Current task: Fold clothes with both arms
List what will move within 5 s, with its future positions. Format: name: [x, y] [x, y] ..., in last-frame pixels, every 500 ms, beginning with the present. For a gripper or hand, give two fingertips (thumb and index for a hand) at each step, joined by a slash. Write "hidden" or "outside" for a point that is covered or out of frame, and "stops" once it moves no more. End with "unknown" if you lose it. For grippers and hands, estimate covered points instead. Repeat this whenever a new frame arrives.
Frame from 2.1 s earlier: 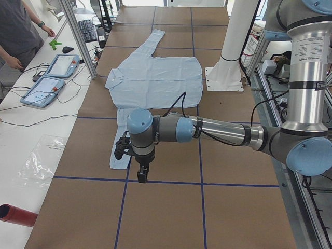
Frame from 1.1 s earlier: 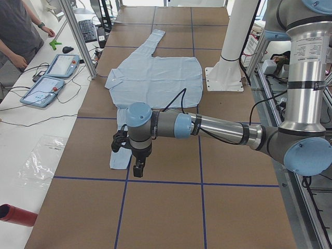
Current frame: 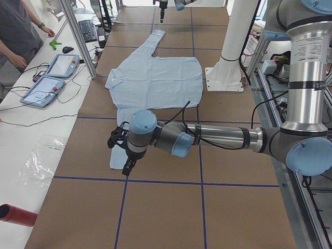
hand on the right: [49, 36]/[53, 36] [40, 42]/[43, 44] [27, 49]/[28, 52] [16, 55]/[16, 59] [9, 59]/[10, 62] [4, 63]/[5, 66] [3, 55]/[5, 59] [3, 24]/[5, 29] outside outside outside
robot's right gripper: [162, 22]/[162, 19] [161, 30]/[162, 26] [162, 32]/[162, 28] [162, 33]/[162, 30] [163, 33]/[163, 30] [163, 33]/[163, 32] [163, 33]/[163, 33] [160, 29]/[160, 29] [154, 34]/[154, 34] [145, 52]/[145, 51] [140, 66]/[140, 66]

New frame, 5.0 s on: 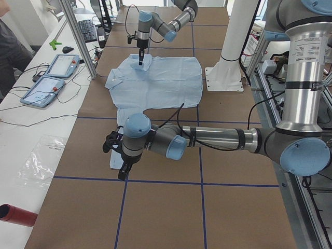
robot's left gripper: [124, 177]/[133, 160] [121, 180]/[130, 163] [118, 179]/[127, 162] [115, 179]/[125, 162] [119, 173]/[125, 156] [129, 167]/[132, 151] [126, 167]/[127, 152] [121, 167]/[122, 154] [123, 170]/[124, 159] [125, 171]/[125, 161] [125, 171]/[126, 162]
robot's right gripper: [140, 65]/[140, 65] [139, 72]/[139, 72] [145, 80]/[145, 79] [144, 85]/[143, 81] [146, 79]/[145, 73] [151, 57]/[151, 50] [154, 44]/[153, 38] [156, 42]/[154, 36] stops

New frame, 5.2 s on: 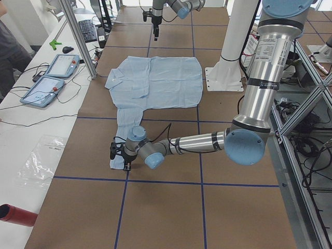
light blue long-sleeved shirt: [150, 88] [150, 88] [150, 88] [150, 87] [152, 85] [153, 84] stops
robot's left gripper: [125, 170]/[126, 162] [125, 166]/[125, 164] [124, 161]/[124, 161] [121, 141]/[121, 141] [114, 107]/[114, 107] [124, 73]/[124, 73] [134, 56]/[134, 56] [144, 54]/[144, 54] [156, 56]/[156, 56] [158, 58]/[158, 57] [170, 60]/[166, 53]
robot's right gripper: [156, 41]/[155, 35] [156, 41]/[155, 35] [156, 41]/[155, 34] [156, 38]/[155, 32] [156, 34]/[154, 28] [156, 30]/[154, 24] [156, 30]/[155, 23] [157, 30]/[155, 24] stops

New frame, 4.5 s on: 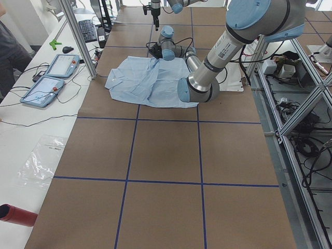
robot's left gripper: [159, 58]/[159, 57] [170, 60]/[166, 53] [175, 68]/[171, 58] [179, 77]/[175, 66] [180, 84]/[177, 73] [184, 93]/[181, 83] [187, 96]/[184, 85] [188, 92]/[185, 81] stops
robot's right gripper: [157, 31]/[155, 25] [157, 32]/[155, 26] [159, 38]/[159, 33] [169, 45]/[168, 41] [174, 48]/[174, 43] [180, 52]/[180, 47] [188, 58]/[188, 53] [192, 60]/[192, 54] [192, 61]/[192, 55] [193, 60]/[193, 57] [194, 59]/[194, 59]

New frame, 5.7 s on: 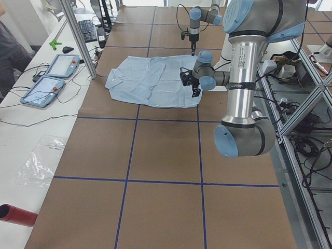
light blue long-sleeved shirt: [155, 82] [155, 82] [155, 82] [155, 81] [155, 81] [155, 81] [155, 81] [155, 81] [154, 81] [151, 81] [148, 80]
robot's left gripper: [192, 96]/[188, 85] [194, 104]/[190, 95] [193, 108]/[190, 99] [193, 108]/[191, 101] [194, 107]/[192, 101] [195, 106]/[193, 103] [195, 106]/[194, 103] [196, 104]/[196, 103] [194, 96]/[194, 96] [186, 94]/[186, 94] [182, 90]/[181, 90]
robot's right gripper: [193, 56]/[193, 56] [192, 55]/[192, 55] [191, 55]/[191, 55] [191, 55]/[191, 55] [190, 55]/[190, 54] [190, 54]/[190, 54] [190, 54]/[190, 54] [190, 54]/[190, 54] [186, 51]/[186, 51] [180, 44]/[180, 44] [176, 40]/[176, 40]

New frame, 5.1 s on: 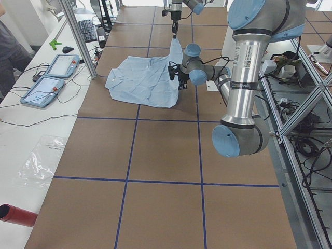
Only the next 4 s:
light blue long-sleeved shirt: [148, 80] [144, 80] [140, 80] [137, 80] stops
robot's left gripper: [180, 89]/[180, 89] [169, 84]/[169, 84] [149, 81]/[149, 80] [130, 84]/[130, 84] [126, 88]/[126, 88] [127, 90]/[127, 90] [128, 92]/[128, 91] [127, 94]/[126, 84] [129, 91]/[127, 80]
robot's right gripper: [175, 39]/[175, 39] [168, 37]/[168, 37] [156, 35]/[156, 35] [143, 37]/[143, 37] [138, 41]/[139, 41] [136, 45]/[136, 45] [135, 47]/[135, 47] [138, 50]/[142, 47] [152, 54]/[155, 50]

